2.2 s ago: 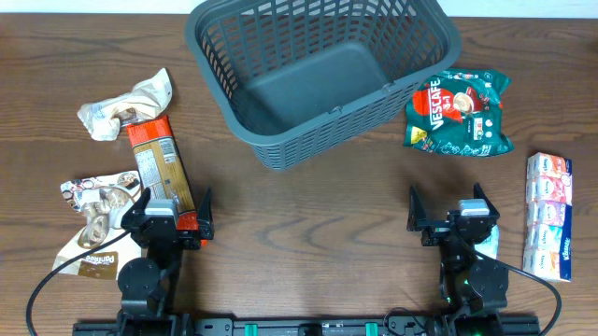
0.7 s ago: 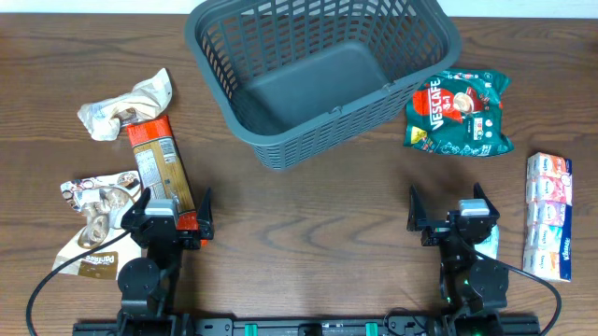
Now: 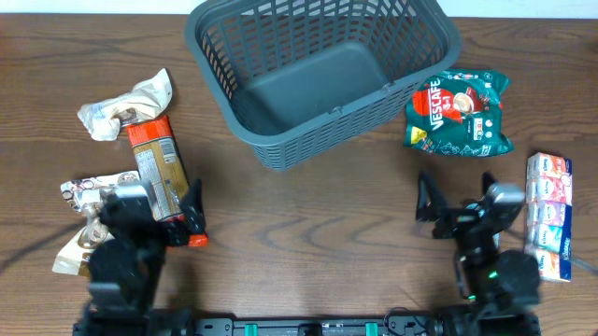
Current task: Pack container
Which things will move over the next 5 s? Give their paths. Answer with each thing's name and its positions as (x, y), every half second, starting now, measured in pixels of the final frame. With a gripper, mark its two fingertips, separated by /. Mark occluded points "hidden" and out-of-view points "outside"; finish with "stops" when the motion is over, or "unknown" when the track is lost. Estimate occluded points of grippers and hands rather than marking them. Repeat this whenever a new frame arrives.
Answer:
grey plastic basket: (322, 75) (322, 75) (322, 75) (323, 74) (324, 73) (328, 72) (333, 70) (338, 69) stops
robot's left gripper: (136, 184)/(190, 180) (117, 148)/(179, 140) (195, 139)/(206, 140) (274, 147)/(276, 148) (285, 150)/(286, 151) (282, 151)/(283, 151) (262, 138)/(263, 138) (252, 135)/(257, 136) (173, 119)/(237, 133) (146, 135)/(215, 144) (130, 138)/(199, 140)
robot's right gripper: (430, 171)/(482, 172) (436, 101)/(493, 101) (467, 29)/(467, 29) (447, 30)/(447, 30) (435, 49)/(435, 49) (428, 74)/(428, 74) (418, 97)/(418, 97) (399, 78)/(433, 71) outside (539, 16)/(552, 18) (486, 35)/(490, 35)

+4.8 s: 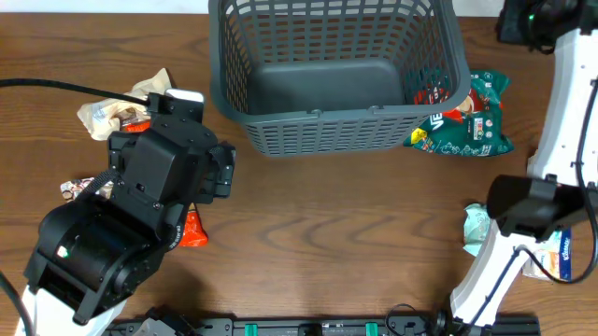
grey plastic basket: (338, 69) (338, 69) (321, 71) (294, 74) (288, 75) stops
robot's left gripper: (146, 135)/(215, 144) (101, 140)/(171, 133) (54, 155)/(124, 134) (50, 154)/(117, 133) (52, 149)/(120, 129) (23, 164)/(82, 130) (23, 161)/(80, 128) (24, 160)/(82, 128) (29, 158)/(88, 127) stops
robot's right gripper: (504, 29)/(508, 29) (466, 30)/(470, 30) (443, 29)/(447, 28) (418, 33)/(461, 26) (542, 18)/outside (591, 66)/outside (522, 78)/(573, 91) (484, 102)/(522, 112) (476, 106)/(493, 110) (482, 105)/(483, 105) (481, 100)/(481, 100)

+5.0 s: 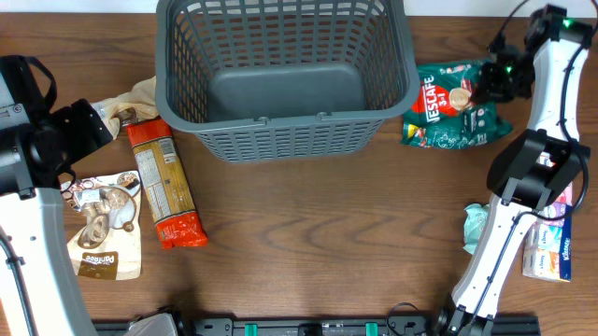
green Nescafe coffee bag: (455, 105) (493, 60) (500, 5) (389, 38) (302, 77) (309, 93) stops
robot's left gripper: (29, 158)/(88, 127) (29, 159)/(89, 129) (30, 160)/(89, 130) (30, 161)/(90, 131) (30, 161)/(90, 132) (29, 160)/(89, 130) (36, 152)/(97, 125) (75, 139)/(141, 128) (102, 197)/(163, 188) stops
robot's right gripper: (482, 97)/(482, 97) (526, 47)/(526, 47) outside outside (309, 60)/(309, 60) (304, 74)/(334, 39) (487, 45)/(562, 42) (517, 151)/(590, 168) (465, 185)/(518, 198) (458, 208)/(504, 226) (462, 218)/(504, 240)

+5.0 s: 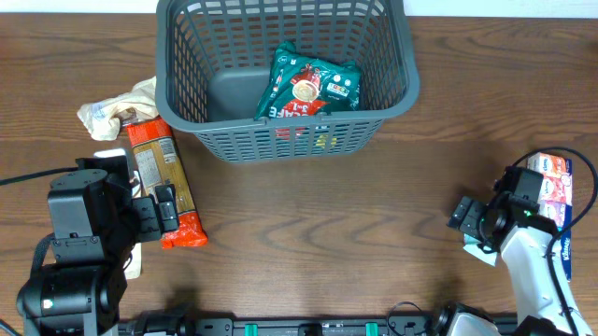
small light blue packet: (481, 233) (475, 229) (466, 221) (505, 95) (381, 34) (346, 70) (311, 107) (298, 125) (298, 132) stops
robot's left gripper: (106, 198)/(165, 190) (106, 198)/(165, 190) (106, 198)/(165, 190) (106, 198)/(165, 190) (106, 198)/(165, 190) (106, 198)/(165, 190) (106, 198)/(165, 190) (106, 198)/(165, 190) (118, 200)/(172, 187) (134, 182)/(182, 168) (140, 180)/(184, 167)
robot's right gripper: (462, 218)/(504, 240) (457, 213)/(493, 234) (466, 216)/(467, 216) (510, 84)/(511, 85) (368, 21)/(369, 20) (296, 75)/(296, 74) (287, 104)/(305, 65) (344, 8)/outside (523, 51)/(587, 67) (493, 82)/(545, 98) (479, 93)/(526, 108)

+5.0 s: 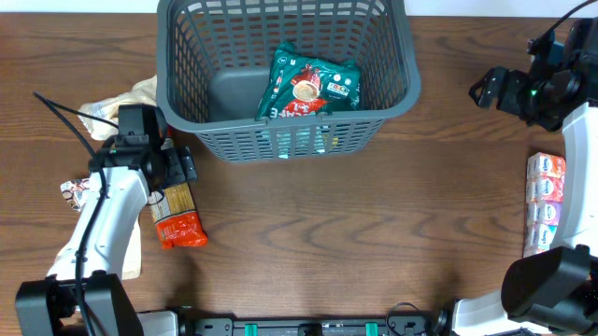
orange spaghetti packet: (166, 182) (166, 182) (166, 182) (169, 178) (171, 168) (165, 190) (140, 121) (186, 54) (275, 53) (279, 87) (282, 107)
robot's left gripper: (140, 180)/(184, 167) (149, 210)/(192, 198) (150, 206)/(192, 193) (157, 195)/(196, 182) (174, 185)/(178, 184) (165, 204)/(168, 202) (124, 128)/(129, 126) (169, 9)/(175, 12) (281, 57)/(283, 62) (273, 59)/(286, 95) (127, 36)/(186, 60)
robot's right gripper: (479, 93)/(526, 108) (479, 90)/(527, 104) (478, 93)/(526, 107) (478, 94)/(526, 107) (478, 96)/(526, 108) (477, 97)/(526, 108) (477, 97)/(526, 108) (477, 97)/(526, 108) (477, 97)/(526, 107) (478, 95)/(527, 104) (495, 64)/(547, 70)

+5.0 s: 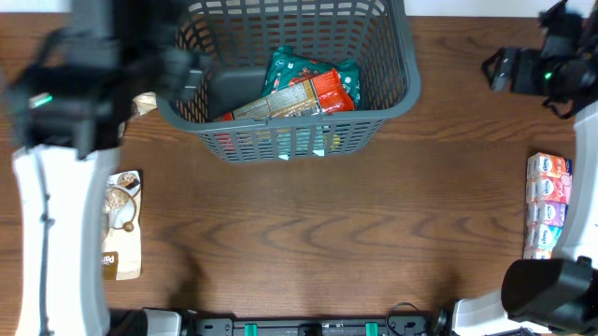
Kleenex tissue multipack: (548, 217) (548, 217) (548, 217) (548, 217) (548, 217) (547, 216) (540, 210) (500, 177) (410, 102) (320, 28) (288, 84)
robot's left gripper: (127, 36)/(186, 60) (74, 106)/(131, 105) (97, 128)/(148, 124) (98, 127)/(149, 123) (100, 129)/(150, 125) (100, 129)/(150, 125) (99, 128)/(150, 124) (98, 127)/(149, 124) (96, 128)/(148, 124) (97, 131)/(149, 128) (96, 133)/(152, 129)
robot's right gripper: (495, 64)/(547, 70) (533, 95)/outside (522, 192)/(590, 216) (543, 197)/(596, 225) (555, 196)/outside (543, 190)/(587, 209) (531, 196)/(556, 205) (513, 172)/(519, 174) outside (299, 19)/(304, 9) (274, 92)/(278, 80)

